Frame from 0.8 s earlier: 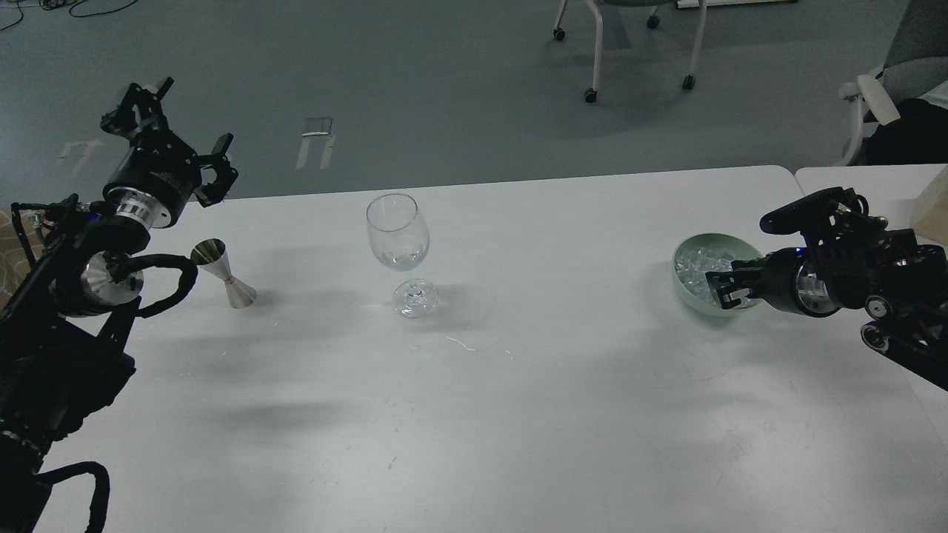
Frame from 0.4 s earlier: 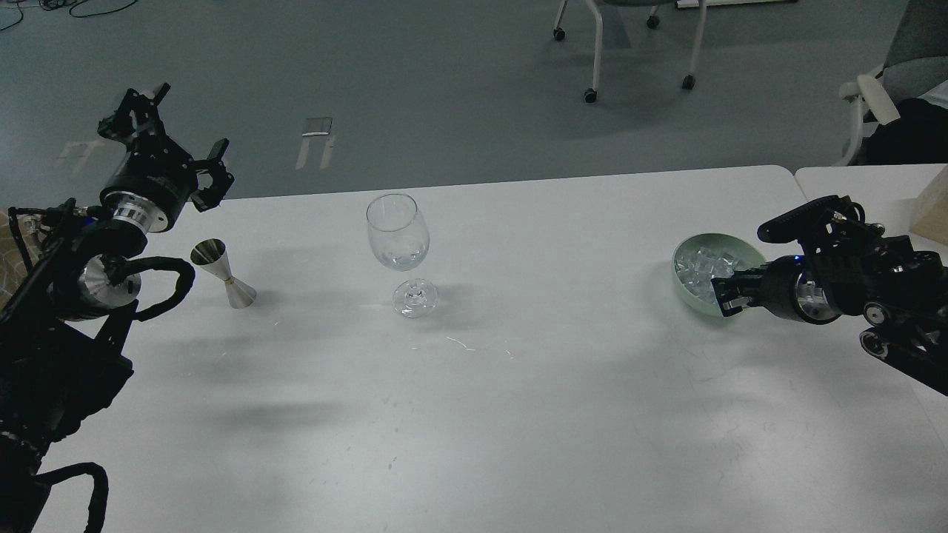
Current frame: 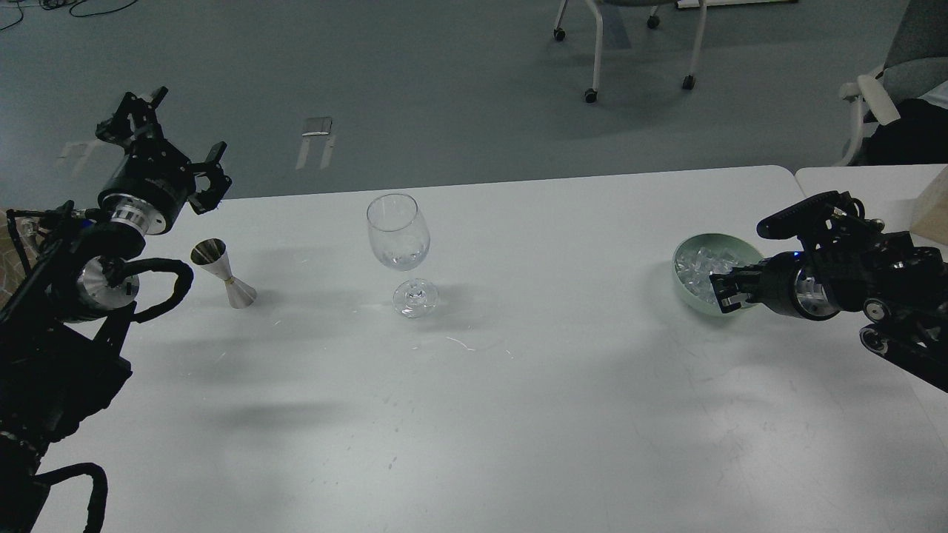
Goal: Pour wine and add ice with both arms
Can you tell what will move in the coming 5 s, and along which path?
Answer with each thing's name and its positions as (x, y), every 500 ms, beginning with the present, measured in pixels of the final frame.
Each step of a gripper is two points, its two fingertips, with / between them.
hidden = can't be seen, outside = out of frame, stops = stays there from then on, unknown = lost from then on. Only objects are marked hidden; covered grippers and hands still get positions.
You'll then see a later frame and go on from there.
clear ice cube: (713, 271) (718, 207) (606, 134) (472, 151) (407, 163) (415, 166) (395, 172) (395, 176) (399, 245) (400, 258) (400, 258)
robot's left gripper: (162, 91)/(218, 141) (161, 90)/(218, 140) (160, 87)/(216, 137) (158, 88)/(215, 138) (152, 88)/(210, 138) (149, 87)/(206, 137) (142, 89)/(200, 138) (141, 89)/(200, 138) (141, 88)/(200, 138) (135, 87)/(195, 136) (142, 73)/(203, 124)
robot's right gripper: (721, 285)/(721, 285) (715, 223)/(719, 221) (590, 151)/(594, 149) (437, 165)/(440, 164) (399, 186)/(402, 185) (420, 184)/(423, 182) (395, 189)/(398, 187) (387, 202)/(410, 186) (386, 203)/(413, 184) (364, 54)/(432, 41) outside

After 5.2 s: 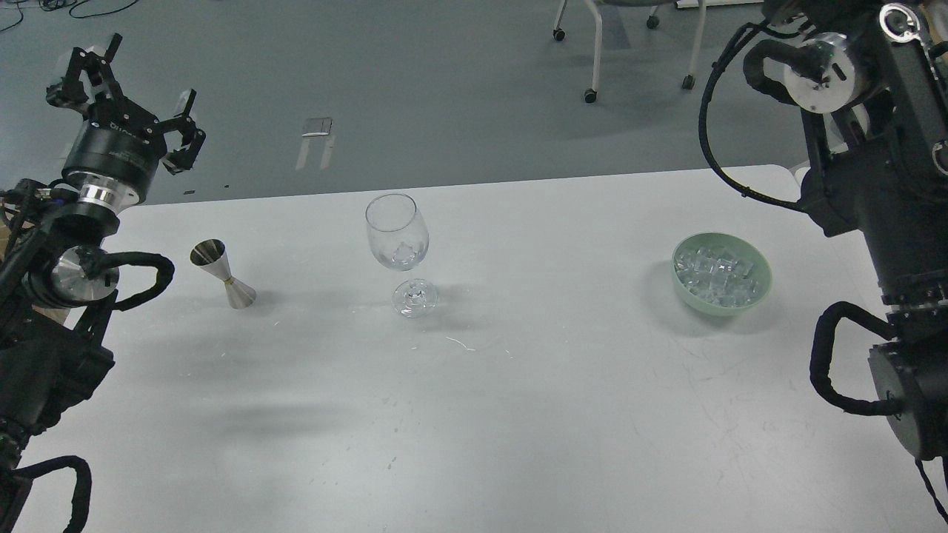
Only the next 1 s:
robot's right gripper: outside outside outside/(744, 9)

